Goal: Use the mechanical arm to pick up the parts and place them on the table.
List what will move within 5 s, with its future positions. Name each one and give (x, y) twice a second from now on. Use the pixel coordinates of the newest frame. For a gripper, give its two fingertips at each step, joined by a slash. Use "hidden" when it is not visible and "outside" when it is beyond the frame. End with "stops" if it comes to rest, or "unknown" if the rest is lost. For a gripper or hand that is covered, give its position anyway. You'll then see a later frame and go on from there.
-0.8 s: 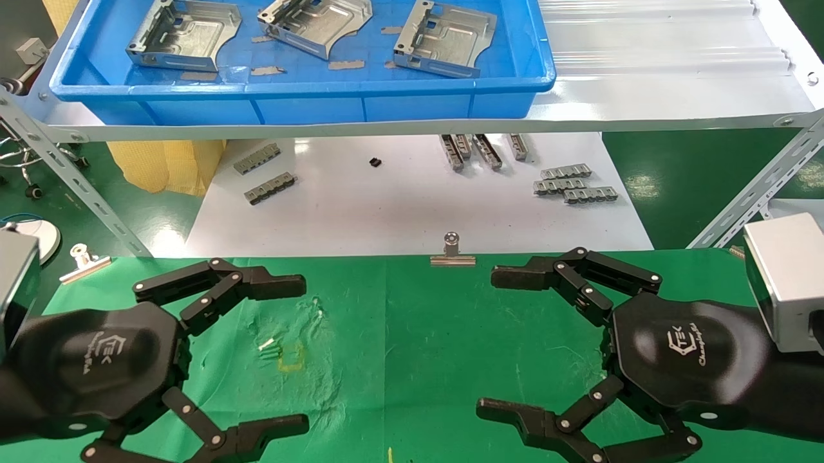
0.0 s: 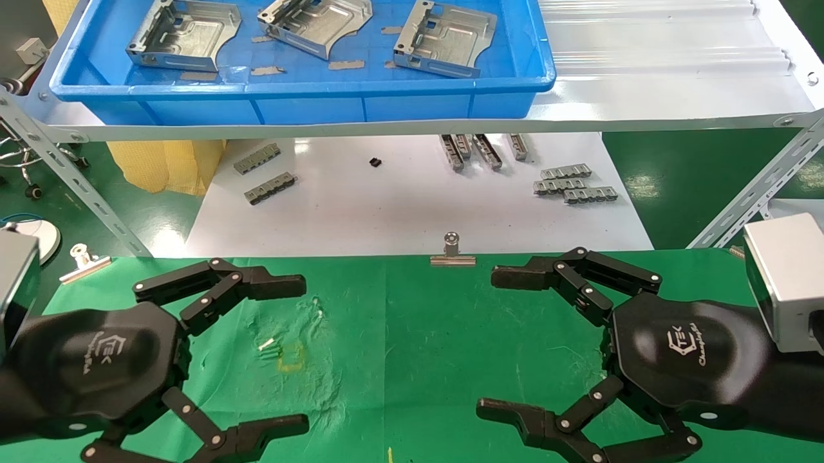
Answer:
stamped silver metal bracket: (318, 22) (318, 22) (318, 22) (318, 22) (318, 22) (318, 22) (319, 22) (321, 22) (322, 22) (328, 5) (347, 38)
robot's left gripper: (301, 404)/(299, 293) (301, 404)/(299, 293) (301, 404)/(299, 293) (309, 381)/(304, 274) (359, 94)/(326, 31) outside outside (309, 1)/outside outside outside (325, 3)/outside
robot's right gripper: (485, 411)/(491, 276) (480, 403)/(486, 281) (468, 375)/(473, 298) (462, 346)/(464, 322) (462, 337)/(462, 330) (462, 337)/(462, 330) (462, 340)/(463, 327) (464, 361)/(468, 309) (475, 394)/(481, 286) (484, 409)/(490, 277) (485, 411)/(491, 276)

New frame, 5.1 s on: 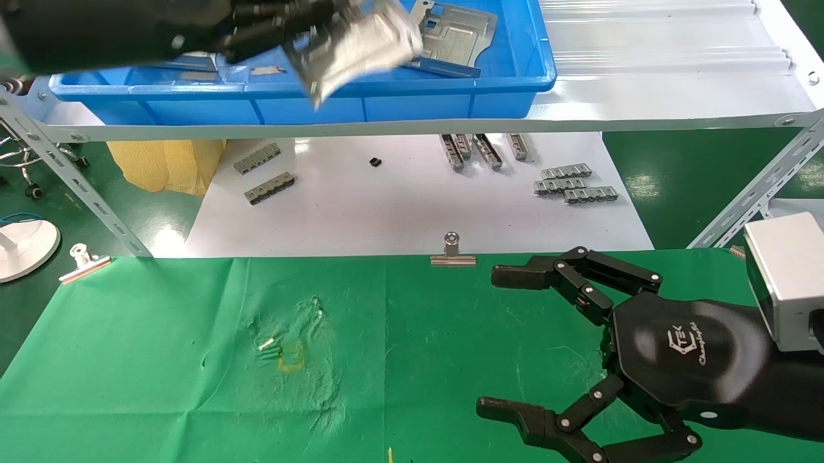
stamped silver metal bracket: (352, 48) (301, 247) (298, 292) (295, 338) (294, 356) stops
robot's left gripper: (322, 24)/(317, 14) (294, 226)/(293, 216) (288, 335)/(289, 325) (291, 325)/(292, 316) (309, 321)/(309, 301) (316, 312)/(310, 271) (318, 318)/(308, 259) (318, 318)/(306, 252) (312, 332)/(302, 255) (304, 379)/(299, 279) (300, 420)/(300, 302)

